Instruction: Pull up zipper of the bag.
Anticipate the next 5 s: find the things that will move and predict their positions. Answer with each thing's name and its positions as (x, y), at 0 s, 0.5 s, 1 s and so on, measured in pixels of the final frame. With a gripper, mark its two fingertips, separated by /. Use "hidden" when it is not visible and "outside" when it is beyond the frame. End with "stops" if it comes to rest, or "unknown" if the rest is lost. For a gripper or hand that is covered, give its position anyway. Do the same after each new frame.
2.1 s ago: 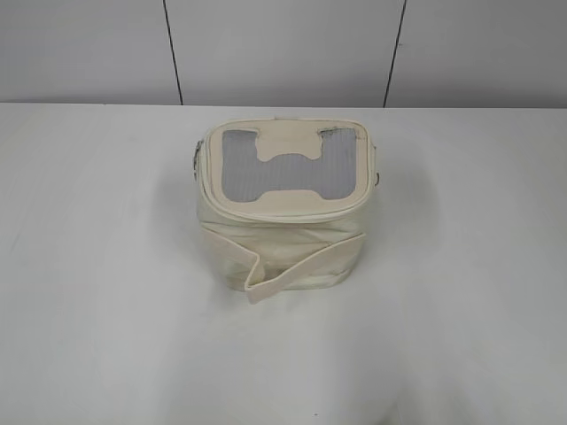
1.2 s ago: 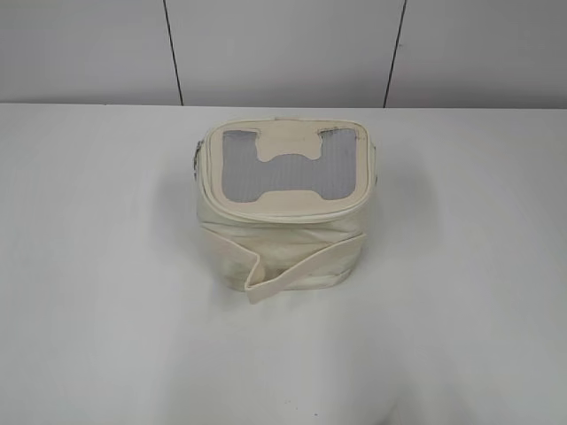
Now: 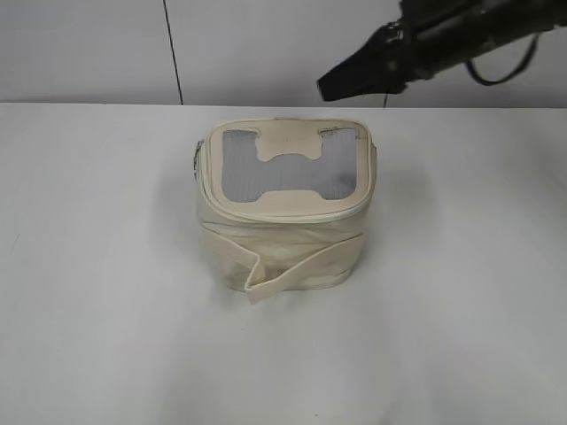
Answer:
metal ring zipper pull: (197, 159) (197, 159) (191, 159) (190, 159) (190, 159) (190, 159) (197, 160) (197, 161) (186, 169) (190, 165) (194, 163)
robot's left gripper: outside outside outside (93, 109)/(105, 111) (127, 134)/(138, 154) (169, 158)/(179, 186) (195, 157)/(203, 184) (197, 174)/(198, 175) (172, 191)/(172, 192) (156, 189)/(159, 196) (174, 161)/(193, 193)
robot's right gripper: (327, 88)/(337, 81) (247, 103)/(257, 98) (249, 135)/(251, 134) stops

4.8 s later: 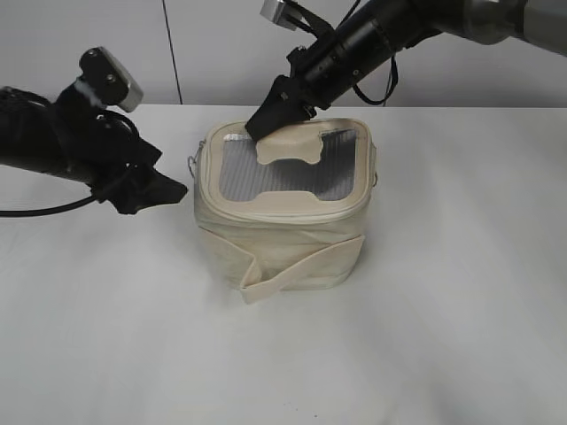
metal ring zipper pull: (194, 163) (195, 162) (199, 158) (192, 160) (191, 203) (229, 242) (292, 249) stops
robot's left gripper: (161, 159)/(181, 192) (187, 152)/(201, 186) (210, 170)/(211, 181) (196, 171)/(196, 171) (187, 223)/(187, 224) (224, 282)/(224, 283) (311, 272)/(312, 274) (254, 309)/(270, 349) (240, 90)/(255, 102) (306, 108)/(317, 118) (306, 134)/(308, 135)
robot's right gripper: (248, 133)/(249, 133) (248, 133)/(249, 133) (253, 133)/(254, 132) (251, 132)/(252, 131) (246, 134)/(247, 133) (246, 133)/(247, 133) (244, 133)/(245, 133) (300, 79)/(314, 85) (403, 127)/(414, 130) (405, 156)/(418, 152) (396, 182)/(409, 175)

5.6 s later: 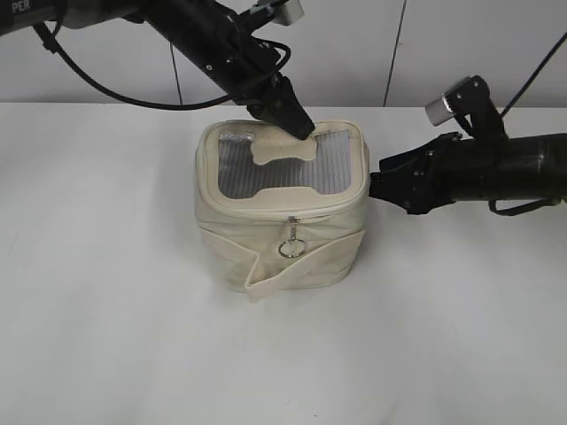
metal ring zipper pull: hidden hidden hidden (376, 182) (371, 183) (370, 185) (371, 178) (374, 170) (377, 183) (372, 178) (370, 175)
robot's right gripper: (361, 184)/(379, 169) (350, 179)/(367, 167) (354, 182)/(355, 182) (377, 209)/(378, 208) (383, 238)/(384, 238) (372, 206)/(398, 197) (354, 190)/(377, 185) (356, 181)/(358, 181) (370, 203)/(371, 203) (381, 233)/(382, 233) (364, 188)/(387, 181)

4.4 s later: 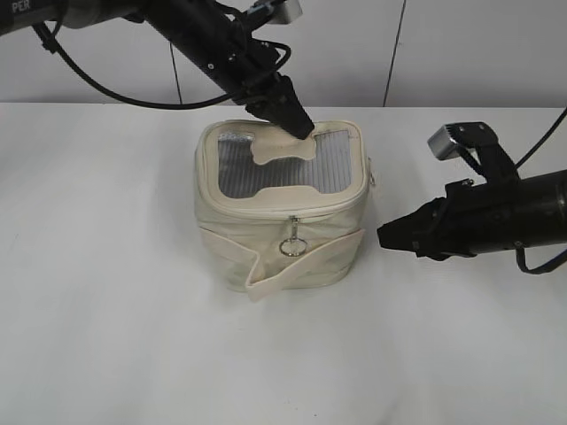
metal ring zipper pull: (293, 241) (293, 241) (294, 241) (294, 240) (295, 241) (293, 241) (288, 242) (286, 242) stops
metal ring zipper pull: (372, 178) (370, 176) (370, 178) (373, 187) (373, 199) (355, 233) (306, 242) (305, 243) stops
robot's left gripper: (306, 134)/(308, 135) (306, 134)/(308, 135) (305, 134)/(306, 135) (304, 133)/(306, 134) (305, 133)/(306, 134) (305, 133)/(307, 134) (306, 136)/(307, 136) (295, 110)/(304, 111) outside outside outside
robot's right gripper: (380, 236)/(381, 235) (369, 192)/(392, 185) (348, 181)/(368, 175) (361, 193)/(363, 193) (369, 222)/(371, 221) (363, 261)/(364, 260) (272, 271)/(274, 270) (321, 272)/(350, 262) (480, 259)/(514, 264) outside outside

